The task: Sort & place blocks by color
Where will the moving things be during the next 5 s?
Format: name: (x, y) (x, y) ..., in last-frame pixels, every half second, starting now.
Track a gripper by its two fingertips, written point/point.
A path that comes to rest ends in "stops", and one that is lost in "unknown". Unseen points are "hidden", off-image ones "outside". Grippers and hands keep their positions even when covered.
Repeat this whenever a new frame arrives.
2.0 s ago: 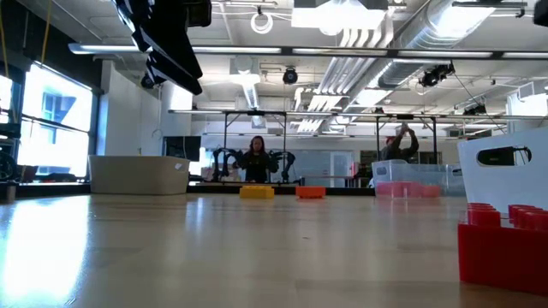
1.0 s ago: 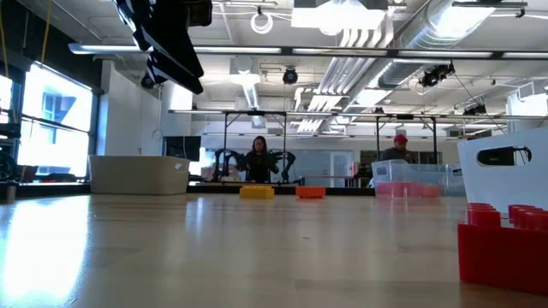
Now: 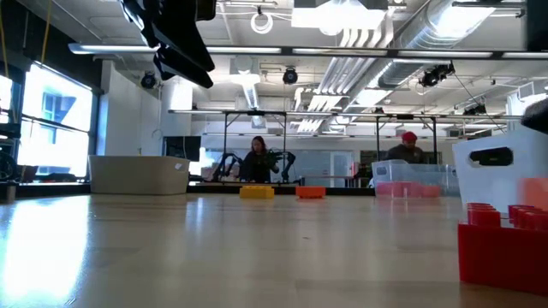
orange block: (545, 197) (431, 152) (400, 125) (369, 97) (382, 110) (402, 133) (407, 156) (408, 166) (409, 167) (409, 172) (410, 179)
red block: (514, 250) (495, 244) stops
white plastic bin: (516, 175) (503, 176) stops
robot's left gripper: (214, 88)/(216, 75) (216, 88)/(216, 79) (221, 89)/(223, 86) (239, 112)/(241, 114) (256, 108)/(259, 110) (261, 118)/(262, 123) (251, 153)/(249, 159) (255, 155)/(251, 160) (254, 150)/(250, 153) (258, 152)/(252, 156) (257, 173)/(250, 177)
robot's right gripper: outside (451, 168)/(443, 173) (360, 72)/(363, 79) (358, 92)/(364, 91) (385, 122)/(391, 120) (405, 136)/(413, 134) (409, 162)/(416, 161) (412, 172)/(419, 170) stops

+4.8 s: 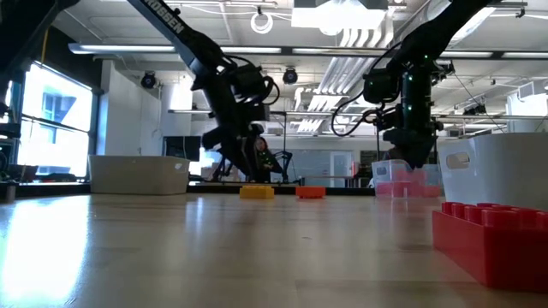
orange block: (409, 175) (412, 184) (413, 190) stops
yellow block: (257, 192) (257, 192) (257, 192) (257, 192) (257, 184) (244, 149) (210, 131) (179, 144) hidden hidden hidden
robot's left gripper: (256, 168)/(249, 172) (256, 181)/(249, 187) (256, 183)/(249, 188) (253, 190)/(247, 195) (251, 186)/(248, 189) (240, 147)/(238, 149) (204, 123)/(206, 125) (171, 142)/(175, 144) (153, 147)/(157, 150) (153, 149)/(160, 152) (156, 149)/(163, 152)
robot's right gripper: (410, 172)/(418, 168) (408, 172)/(418, 168) (405, 173)/(416, 170) (411, 162)/(422, 161) (403, 141)/(415, 142) (399, 139)/(409, 140) (396, 137)/(405, 139) (397, 130)/(403, 136) (400, 113)/(397, 125) (419, 64)/(397, 88) outside/(384, 30)

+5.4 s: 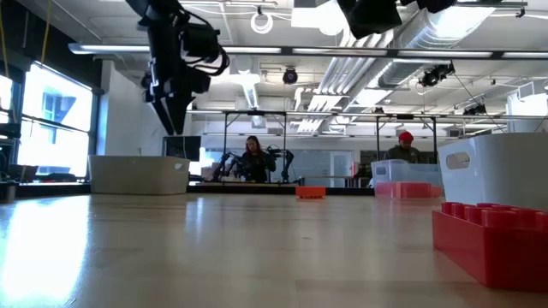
red block: (495, 244) (495, 244) (495, 244) (496, 244) (466, 241) (415, 178) (385, 126) (441, 117) (494, 115) (525, 119) hidden
robot's left gripper: (172, 132)/(180, 132) (181, 126)/(189, 125) (185, 123)/(192, 121) (185, 122)/(192, 120) (185, 122)/(192, 121) (190, 122)/(194, 120) (219, 114)/(223, 112) (267, 83)/(274, 79) (280, 86)/(288, 84) (287, 122)/(296, 123) (281, 129)/(289, 130)
robot's right gripper: outside/(356, 19) (490, 57)/(395, 76) outside/(421, 143) outside/(428, 231) (526, 247)/(462, 244) (404, 193)/(386, 196) (390, 124)/(391, 125) (429, 96)/(434, 98) (518, 115)/(522, 116) outside (539, 114)/(544, 117)

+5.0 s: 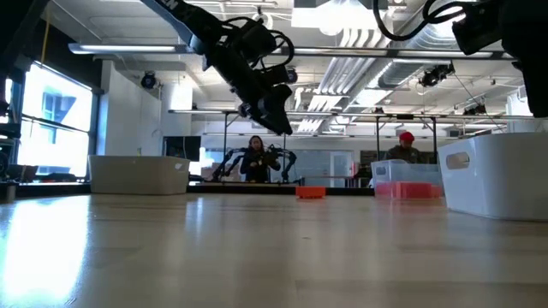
orange block: (311, 192) (311, 192) (311, 192) (311, 192) (311, 192) (311, 192) (311, 192) (311, 192) (311, 192) (311, 192) (324, 180)
robot's left gripper: (281, 129)/(289, 130) (266, 113)/(272, 114) (237, 90)/(242, 90) (224, 108)/(226, 107) (221, 113)/(221, 111) (220, 113)/(221, 111) (221, 112)/(223, 109) stops
robot's right gripper: (539, 114)/(544, 117) (513, 114)/(521, 117) (458, 113)/(464, 116) (359, 89)/(363, 91) (328, 73)/(332, 70) (312, 67)/(316, 63) (311, 108)/(308, 102) (312, 149)/(301, 143) (314, 177)/(302, 172) (319, 198)/(307, 192) (330, 191)/(326, 188)

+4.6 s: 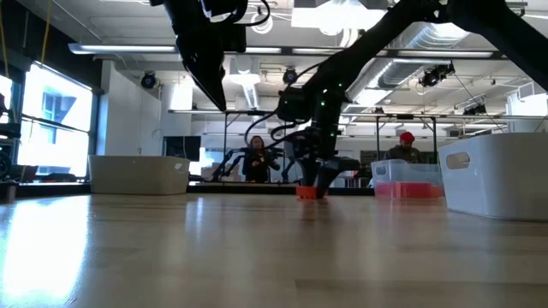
orange block: (312, 192) (327, 177) (357, 162) (387, 146) (408, 152) (420, 169) (421, 176) stops
robot's left gripper: (224, 109)/(224, 106) (224, 109)/(224, 106) (217, 111)/(216, 108) (219, 106)/(215, 102) (218, 101)/(212, 96) (216, 98)/(207, 92) (193, 98)/(181, 90) (151, 88)/(128, 76) (78, 59)/(26, 34) outside outside
robot's right gripper: (319, 198)/(310, 193) (329, 181)/(325, 178) (347, 140)/(345, 137) (394, 139)/(396, 136) (410, 155)/(414, 154) (420, 174)/(425, 173) (412, 171)/(418, 166) (394, 150)/(402, 148) (378, 114)/(390, 115) (363, 97)/(377, 101) (363, 84)/(377, 91)

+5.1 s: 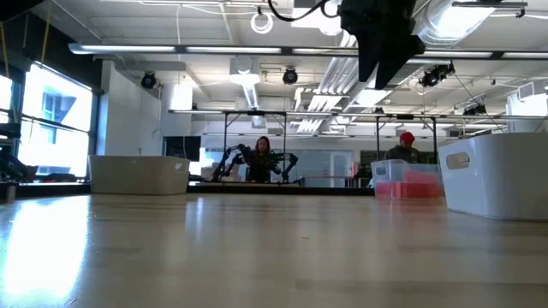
red block: hidden hidden hidden hidden (204, 126) (352, 41) (378, 15) (385, 3) (418, 23) (461, 61) (477, 74)
robot's left gripper: outside outside outside (32, 238)/outside (248, 152)/(237, 153) (350, 74)/(359, 69) (379, 39)/(392, 29) (392, 23)/(407, 9) (381, 46)/(404, 27) (343, 88)/(362, 78) (266, 136)/(279, 136)
robot's right gripper: (363, 82)/(378, 89) (368, 72)/(382, 82) (373, 58)/(385, 72) (393, 15)/(396, 39) outside/(411, 12) outside/(397, 13) outside/(382, 4) outside (423, 10)/(410, 25) (465, 69)/(462, 70) (475, 72)/(480, 70)

